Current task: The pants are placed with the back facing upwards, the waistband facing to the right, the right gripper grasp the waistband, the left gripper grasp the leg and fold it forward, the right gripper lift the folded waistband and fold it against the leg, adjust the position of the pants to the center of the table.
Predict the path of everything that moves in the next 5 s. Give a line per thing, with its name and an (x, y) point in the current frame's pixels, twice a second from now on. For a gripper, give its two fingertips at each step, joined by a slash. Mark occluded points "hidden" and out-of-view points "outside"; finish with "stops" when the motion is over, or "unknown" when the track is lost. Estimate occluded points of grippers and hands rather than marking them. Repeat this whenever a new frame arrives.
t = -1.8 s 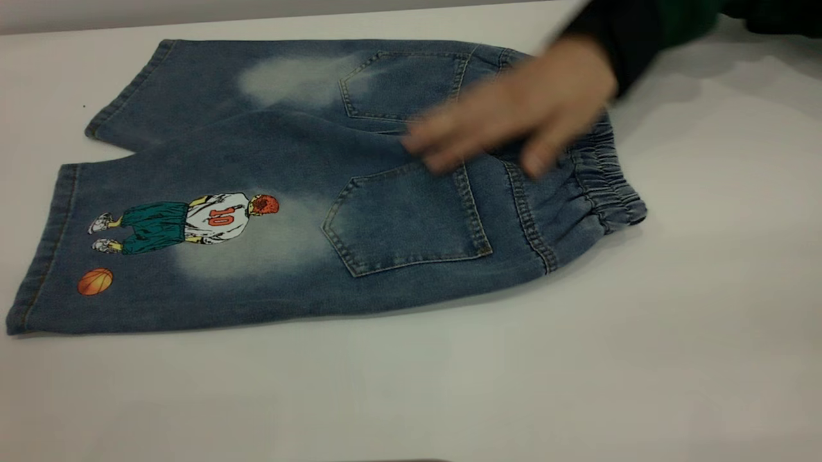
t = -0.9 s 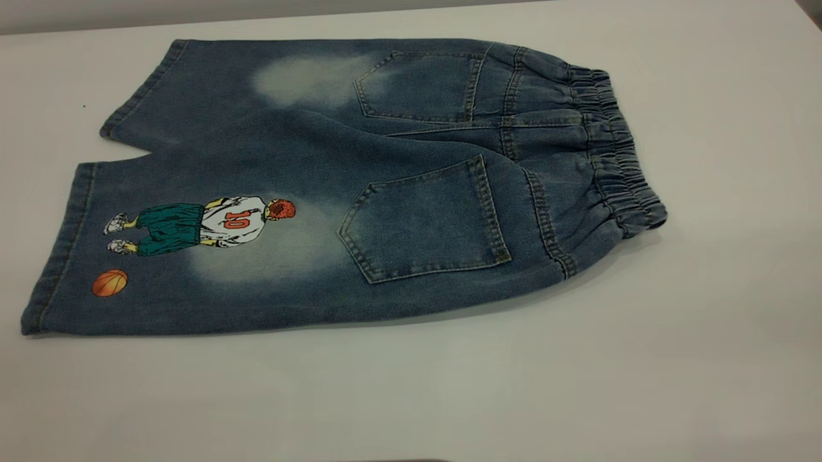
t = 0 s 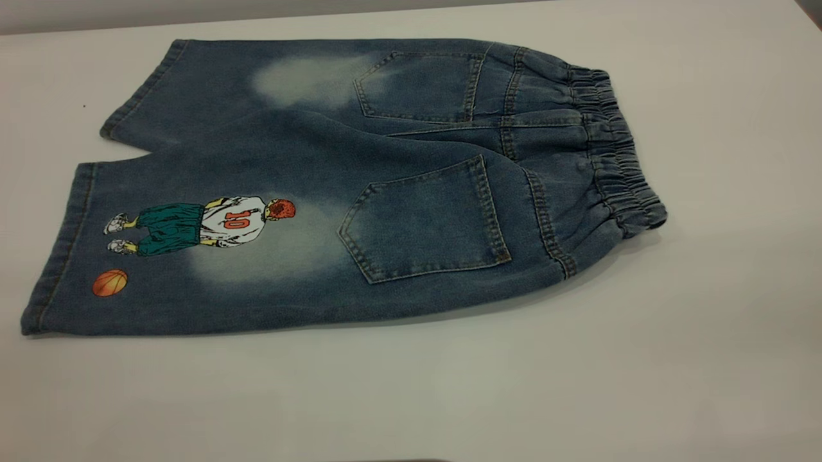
robot's left gripper: outside outside outside outside outside outside outside outside outside outside/(21, 153) outside/(30, 256)
robot's right gripper: outside outside outside outside (703, 68)/(755, 115) (635, 157)/(678, 202) (618, 200)/(657, 242) (597, 188)/(629, 228) (616, 220)/(619, 223) (616, 193)/(618, 196) (616, 194)/(619, 197)

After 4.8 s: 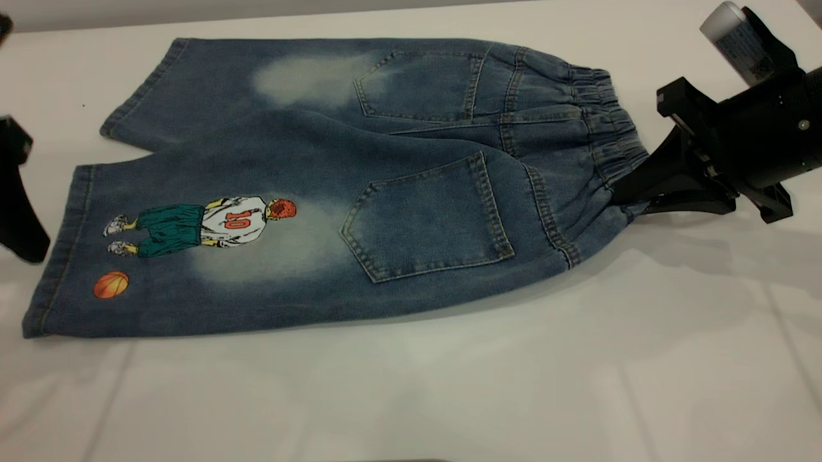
blue denim shorts: (347, 187) (347, 187) (346, 185) (345, 176) (343, 167) (342, 154) (344, 137) (348, 123) (369, 111) (386, 97) (394, 81)
robot's left gripper: outside/(37, 242) outside/(16, 284) outside/(54, 311) (25, 328)/(72, 317) (46, 315)/(52, 314) outside outside (9, 67)/(16, 66) (138, 8)/(143, 7) (169, 2)/(173, 2) (184, 21)/(188, 21)
robot's right gripper: (616, 194)/(619, 197) (616, 194)/(618, 197) (615, 194)/(618, 197) (615, 193)/(617, 196) (615, 187)/(618, 190) (623, 175)/(626, 178) (646, 134)/(648, 138) (647, 97)/(649, 101) (631, 83)/(633, 86) (644, 40)/(647, 42) (642, 27)/(644, 30)

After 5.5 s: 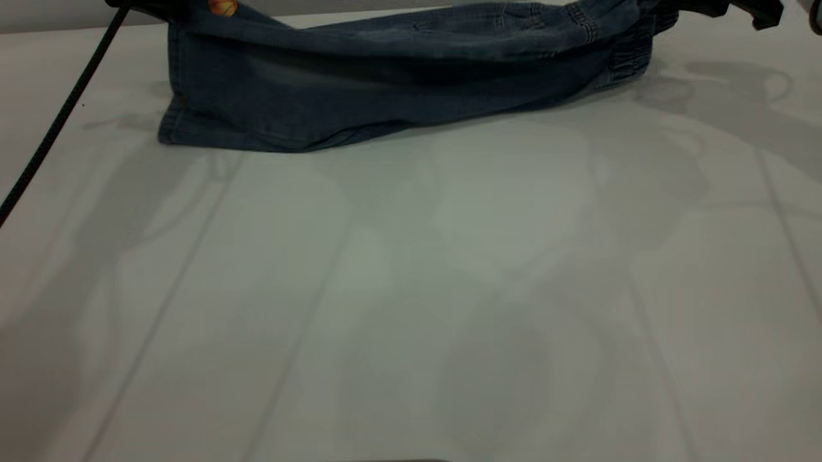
robot's left gripper: outside outside outside (168, 10)/(172, 9) (178, 31)/(183, 30) (163, 29)/(199, 25) (182, 4)/(232, 5) stops
robot's right gripper: outside outside outside outside outside outside outside/(643, 3) (586, 87)/(618, 80) (546, 87)/(582, 72) outside outside/(582, 12)

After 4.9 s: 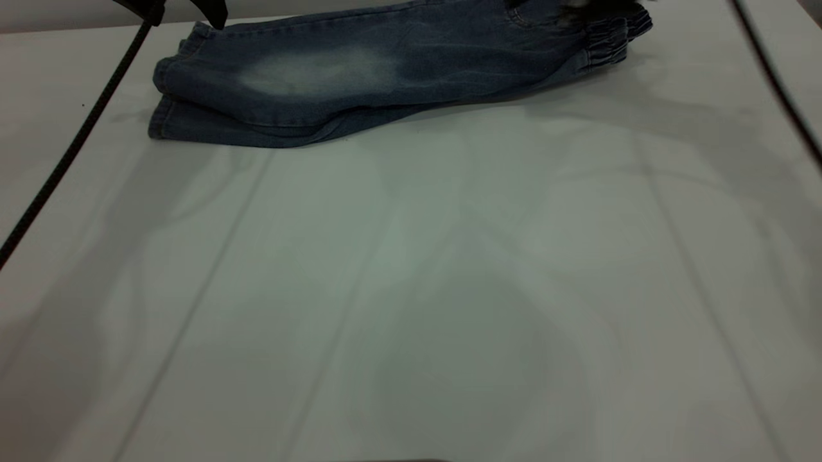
blue denim shorts: (389, 63) (389, 63) (389, 63) (389, 63) (389, 63) (384, 66) (384, 73) (397, 73) (405, 72) (402, 72) (381, 73)
robot's left gripper: (183, 6)/(232, 8) (183, 5)/(233, 7) (183, 5)/(233, 7) (183, 5)/(233, 7) (200, 5)/(249, 6) (321, 13)/(368, 19) (388, 66)/(431, 73) (419, 79)/(460, 85) (403, 44)/(446, 51) (259, 34)/(303, 41) (252, 93)/(293, 99)
robot's right gripper: (517, 2)/(552, 19) outside/(695, 5) (636, 5)/(655, 50) (593, 27)/(611, 69) (589, 23)/(600, 48) (577, 17)/(579, 24) outside/(590, 0) outside outside outside outside

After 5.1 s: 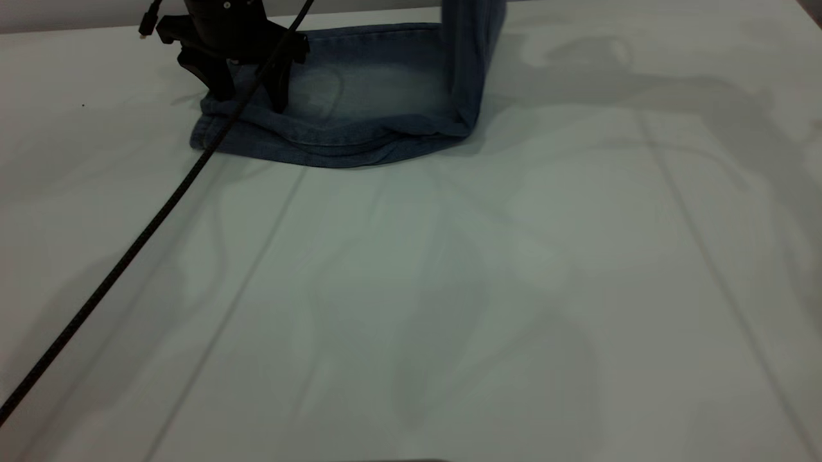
blue denim shorts: (375, 73) (358, 76) (354, 78) (328, 87) (305, 97) (294, 103) (294, 103) (296, 103) (310, 107) (338, 113) (365, 118)
robot's left gripper: (253, 94)/(294, 100) (254, 94)/(295, 100) outside outside outside outside outside (302, 97)/(313, 122) (346, 108)/(370, 129) (403, 114)/(438, 128) (380, 17)/(420, 32)
robot's right gripper: outside outside outside outside/(334, 1) outside outside/(353, 9) outside/(528, 7) outside/(534, 6) outside/(534, 7) outside/(549, 4) outside

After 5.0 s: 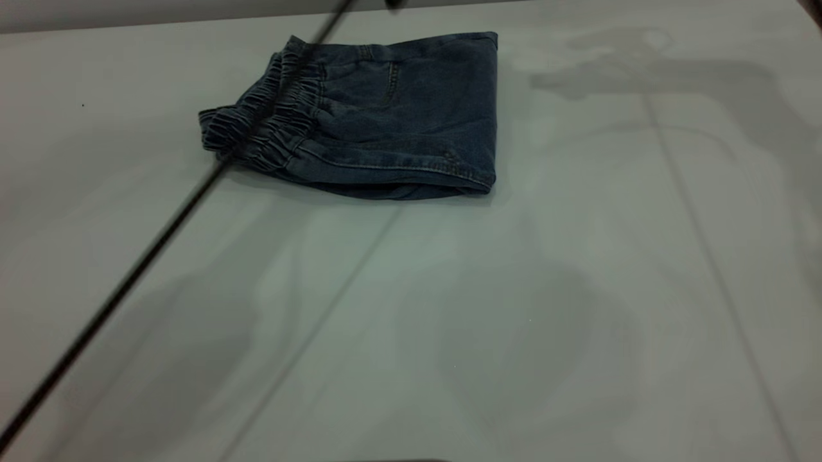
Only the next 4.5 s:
robot's left gripper: outside/(420, 12) outside outside outside outside outside outside outside outside outside

